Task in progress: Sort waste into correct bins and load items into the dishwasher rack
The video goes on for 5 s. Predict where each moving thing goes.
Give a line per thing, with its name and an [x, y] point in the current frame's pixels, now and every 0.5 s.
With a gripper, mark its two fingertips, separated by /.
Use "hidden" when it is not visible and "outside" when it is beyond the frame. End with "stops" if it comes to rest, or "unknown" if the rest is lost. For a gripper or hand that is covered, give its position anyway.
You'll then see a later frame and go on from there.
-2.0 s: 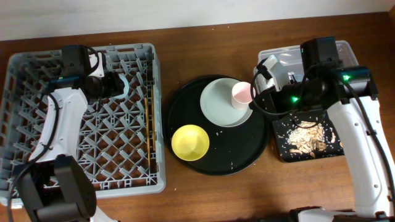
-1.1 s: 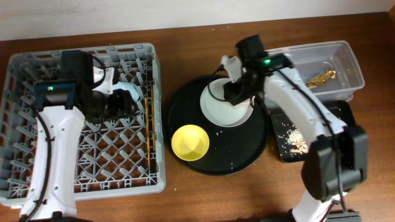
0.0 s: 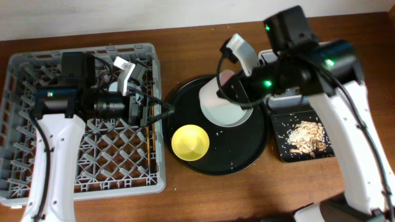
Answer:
pink cup: [217, 90] [199, 105] [189, 115] [191, 114] [185, 110] [148, 99] [117, 118] [118, 117] [122, 115] [128, 122] [127, 122]
robot's left gripper: [158, 102]/[174, 109] [183, 107]/[184, 126] [191, 113]/[190, 129] [191, 115]/[190, 127] [190, 114]/[191, 126] [128, 110]/[141, 110] [104, 126]/[120, 122] [107, 126]/[123, 122] [111, 123]/[127, 119] [104, 126]/[130, 117] [169, 138]/[195, 146]
robot's right gripper: [219, 94]/[219, 94] [210, 113]/[210, 113] [199, 119]/[199, 119] [214, 95]/[216, 89] [205, 127]/[206, 126] [224, 126]/[225, 125] [230, 128]/[232, 126] [231, 128]/[233, 126] [231, 128]/[233, 127] [229, 128]/[235, 123] [285, 82]/[316, 86]

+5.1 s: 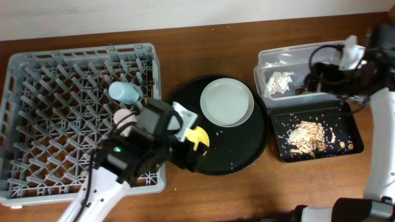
yellow bowl: [190, 142] [189, 142] [186, 140] [187, 140] [187, 140] [188, 141] [188, 124] [160, 132] [147, 141] [136, 144] [125, 145]
robot's left gripper: [185, 140]/[209, 153] [198, 151]/[209, 157] [201, 150]/[202, 150] [205, 146]/[212, 150] [203, 150]/[207, 152] [203, 152]/[205, 152] [208, 140]/[208, 140] [156, 135]/[156, 135] [142, 141]/[142, 141] [119, 139]/[119, 137] [83, 147]/[87, 134]
robot's right gripper: [304, 81]/[335, 89] [313, 82]/[344, 91] stops

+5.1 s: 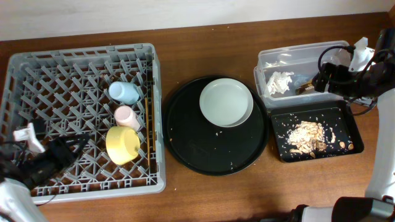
pale grey plate: [226, 102] [226, 102] [226, 102] [225, 102] [214, 106] [197, 115] [197, 113] [159, 72] [135, 51] [139, 61] [146, 68]
robot's left gripper: [86, 141]/[90, 136] [155, 144]/[155, 144] [116, 153]/[116, 153] [218, 96]/[238, 102] [231, 123]/[234, 125] [213, 130]/[225, 137] [223, 127]/[223, 127] [173, 49]/[173, 49] [138, 48]/[138, 48] [143, 51]/[143, 51] [140, 61]/[145, 51]

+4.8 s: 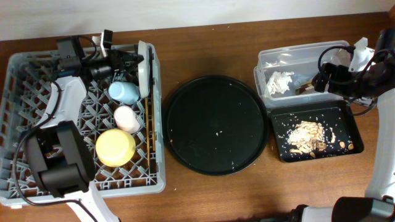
robot's left gripper: [145, 60]/[146, 58] [108, 69]/[127, 55] [78, 83]/[110, 69] [78, 83]/[110, 69] [78, 83]/[110, 70] [78, 83]/[110, 70] [78, 83]/[110, 70] [57, 92]/[95, 77] [89, 163]/[118, 149] [95, 144]/[123, 138] [95, 146]/[129, 143]
robot's right gripper: [312, 82]/[344, 92] [312, 82]/[344, 92] [312, 82]/[343, 92] [280, 106]/[320, 91] [271, 128]/[308, 116] [260, 137]/[291, 126] stops

